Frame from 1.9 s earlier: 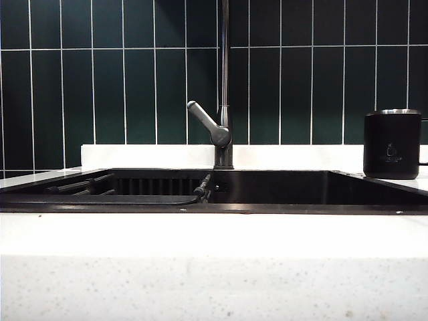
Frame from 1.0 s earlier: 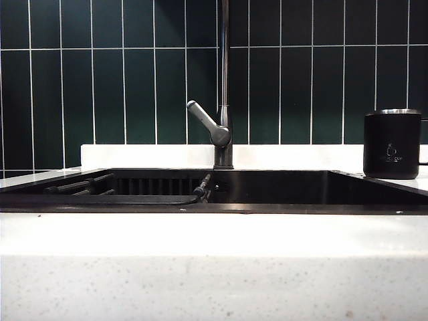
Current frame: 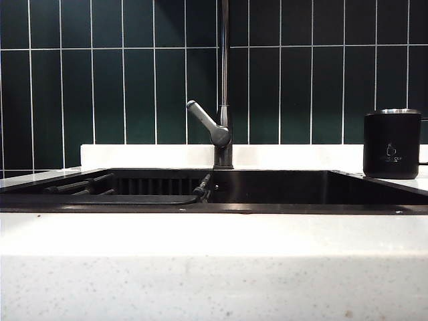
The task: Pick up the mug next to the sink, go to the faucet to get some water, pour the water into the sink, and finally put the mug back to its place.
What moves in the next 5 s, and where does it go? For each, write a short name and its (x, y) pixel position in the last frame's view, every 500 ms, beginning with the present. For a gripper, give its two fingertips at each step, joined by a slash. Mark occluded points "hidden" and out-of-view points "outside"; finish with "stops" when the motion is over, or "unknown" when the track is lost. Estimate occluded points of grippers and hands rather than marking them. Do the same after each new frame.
black mug: (394, 144) (394, 144) (394, 144) (394, 144) (394, 144) (394, 144) (394, 144) (394, 144) (394, 144) (392, 143) (385, 141)
robot's left gripper: outside (73, 28)/(80, 24) (88, 40)/(95, 37) (109, 76)/(119, 73) (115, 96)/(125, 93) (115, 95)/(125, 93) (122, 91)/(131, 89) (130, 108)/(138, 106) (140, 109)/(147, 107) (151, 105)/(158, 103) (156, 102)/(162, 99)
robot's right gripper: outside outside outside outside outside outside outside outside (427, 135)/outside outside (416, 122)/(418, 122)

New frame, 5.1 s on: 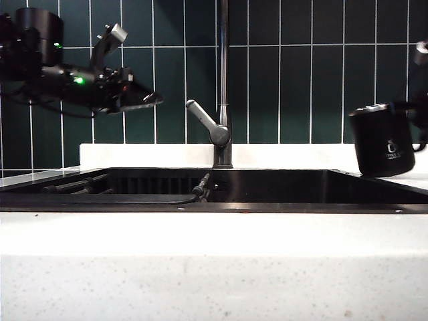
black mug: (385, 140) (301, 88) (259, 81) (248, 82) (249, 85) (249, 82) (235, 61) (231, 60) (230, 62) (230, 64) (230, 67)
robot's left gripper: (157, 101)/(163, 98) (176, 97)/(181, 95) (196, 104)/(200, 102) (196, 90)/(199, 88) (191, 82)/(198, 81) (194, 108)/(201, 108) (197, 98)/(203, 96) (200, 98)/(204, 95) (201, 99)/(204, 95) (201, 100)/(205, 97) (198, 102)/(203, 99)
robot's right gripper: (412, 119)/(414, 119) (327, 78)/(328, 78) (279, 77)/(280, 77) (272, 79)/(274, 79) (273, 81)/(274, 81) (273, 78)/(274, 78) (259, 58)/(260, 59) (254, 60)/(255, 60) (253, 60)/(254, 60) (253, 63)/(254, 63) (252, 67)/(254, 67)

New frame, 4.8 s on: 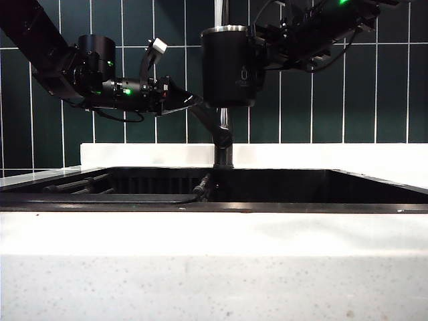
black mug: (231, 67) (230, 68) (230, 71) (239, 85) (258, 105) (286, 117) (301, 122) (309, 119) (305, 111) (303, 117) (314, 117)
robot's left gripper: (197, 102)/(203, 99) (198, 108)/(203, 105) (195, 112)/(202, 111) (189, 113)/(198, 112) (180, 80)/(189, 76) (159, 74)/(172, 69) (147, 101)/(161, 96) (145, 107)/(159, 102) (145, 81)/(155, 76) (117, 50)/(126, 46) (88, 50)/(99, 47)
robot's right gripper: (253, 66)/(254, 66) (252, 65)/(253, 66) (252, 68)/(253, 68) (252, 70)/(253, 71) (274, 83)/(275, 82) (284, 84)/(285, 83) (292, 93)/(292, 91) (285, 89)/(285, 87) (280, 78)/(279, 74) (282, 86)/(281, 82) (302, 91)/(303, 88)

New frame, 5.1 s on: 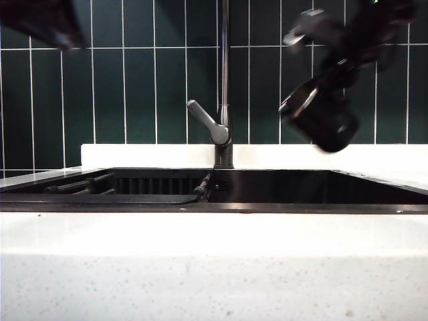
black mug: (320, 116) (379, 77) (389, 110) (398, 123) (400, 139) (397, 141) (400, 143) stops
robot's left gripper: (78, 51)/(89, 47) (36, 38)/(48, 36) (34, 35)/(46, 33) (32, 49)/(44, 47) (32, 50)/(44, 47) (32, 50)/(45, 47) (31, 53)/(44, 50) (25, 59)/(38, 56) outside outside outside
robot's right gripper: (320, 87)/(321, 85) (407, 51)/(409, 51) (421, 91)/(422, 91) outside outside outside outside outside outside outside outside

